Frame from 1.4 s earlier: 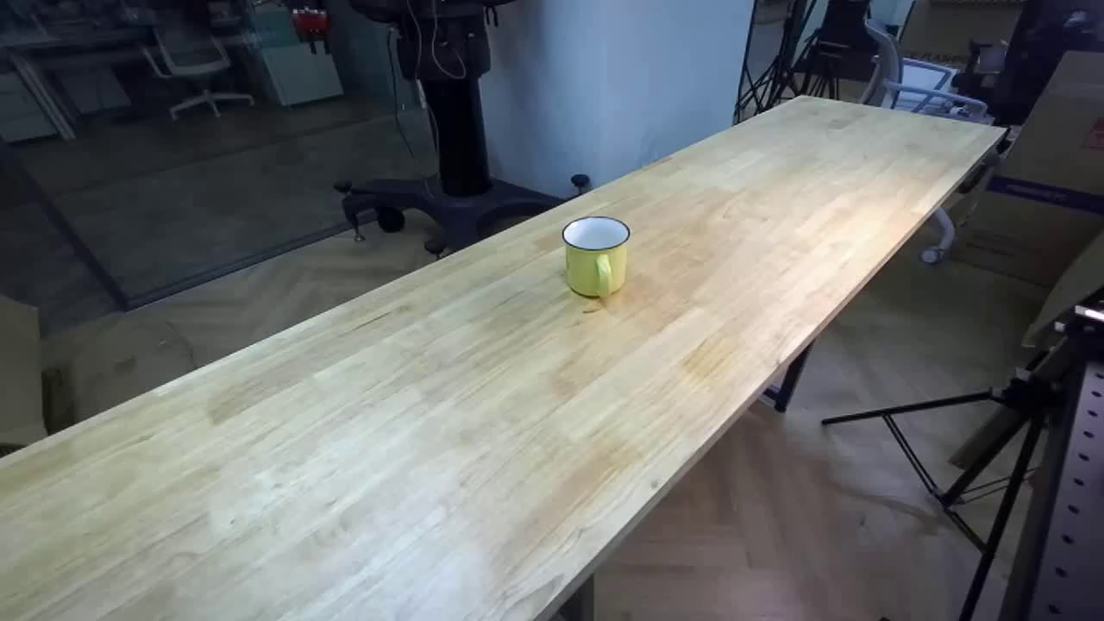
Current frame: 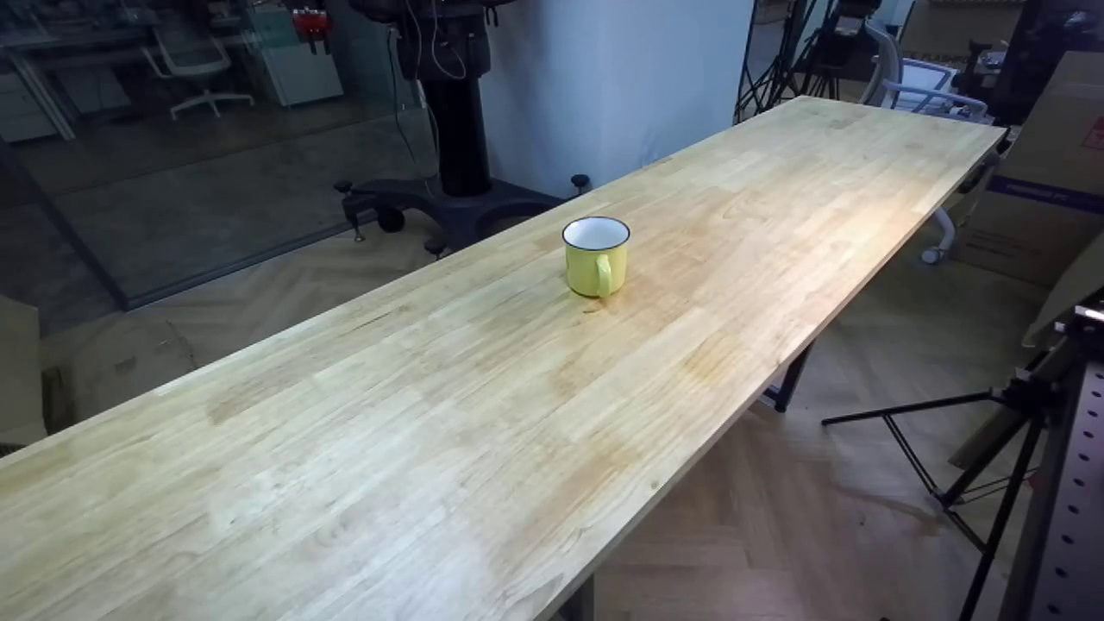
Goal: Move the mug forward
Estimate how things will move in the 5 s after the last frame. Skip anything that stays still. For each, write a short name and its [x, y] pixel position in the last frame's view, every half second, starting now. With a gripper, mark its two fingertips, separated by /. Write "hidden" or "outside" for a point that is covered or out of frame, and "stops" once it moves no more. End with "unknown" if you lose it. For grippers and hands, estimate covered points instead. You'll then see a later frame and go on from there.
gripper: [837, 36]/[832, 61] [824, 82]/[813, 110] [758, 147]/[747, 173] [730, 143]/[717, 173] [666, 187]/[646, 217] [653, 196]/[632, 225] [636, 213]/[616, 238] [634, 208]/[613, 229] [642, 213]/[622, 232] [637, 233]/[629, 241] [627, 236]/[622, 239]

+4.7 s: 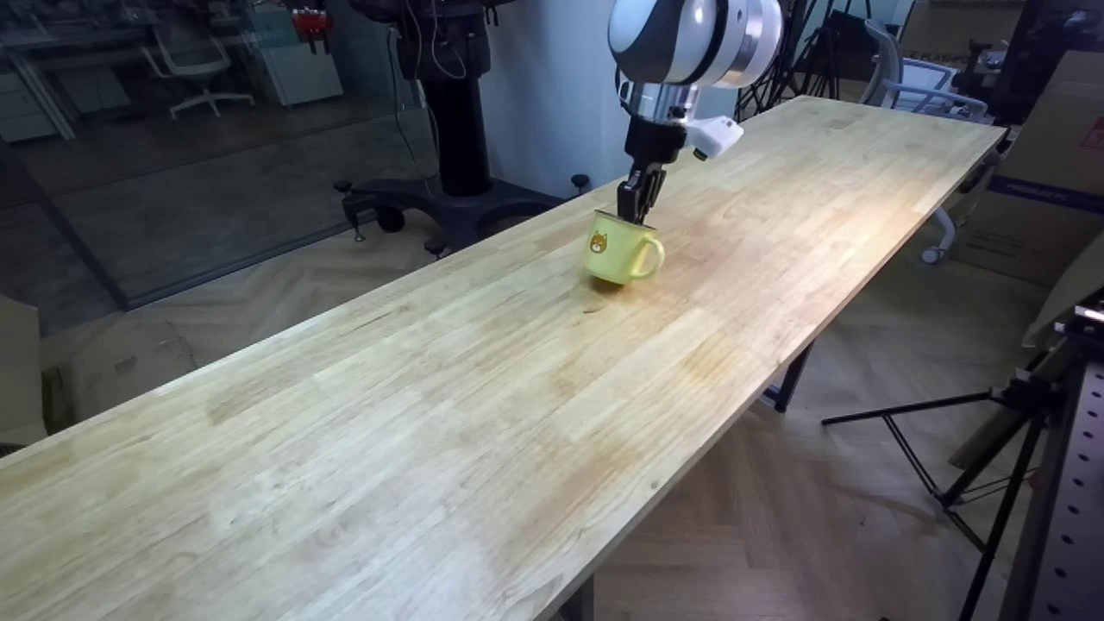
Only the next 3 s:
yellow mug: [621, 248] [611, 254] [609, 257] [613, 274] [616, 314] [616, 326] [616, 328]
gripper: [633, 236]/[628, 240] [621, 238]/[618, 240] [620, 239]/[617, 241] [629, 256]/[625, 259] [640, 312]/[635, 316] [640, 323]/[636, 327] [648, 323]/[629, 340]

